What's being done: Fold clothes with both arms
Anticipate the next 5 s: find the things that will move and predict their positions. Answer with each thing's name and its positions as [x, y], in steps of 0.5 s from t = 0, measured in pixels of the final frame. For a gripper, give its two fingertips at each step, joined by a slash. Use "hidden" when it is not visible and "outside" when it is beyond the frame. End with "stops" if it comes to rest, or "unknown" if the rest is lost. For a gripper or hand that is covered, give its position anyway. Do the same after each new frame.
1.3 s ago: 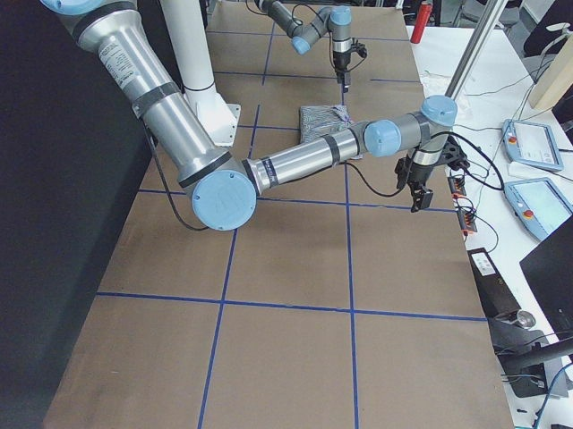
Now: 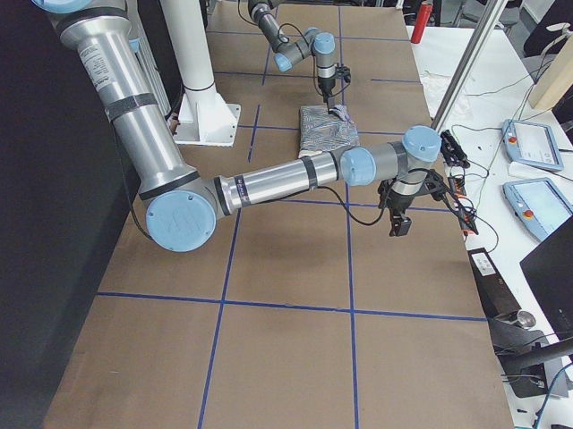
robot's left gripper: [327, 104]/[330, 115] [338, 102]/[341, 114] [358, 93]/[361, 105] [374, 65]/[376, 75] [374, 10]/[371, 19] outside outside outside outside stops
robot's right gripper: [381, 209]/[392, 234] [381, 209]/[392, 234] [381, 209]/[391, 234] [374, 218]/[384, 244] [350, 243]/[356, 272] [328, 248]/[331, 278] [316, 253]/[319, 283] [304, 260]/[304, 290] [302, 264]/[300, 295] stops

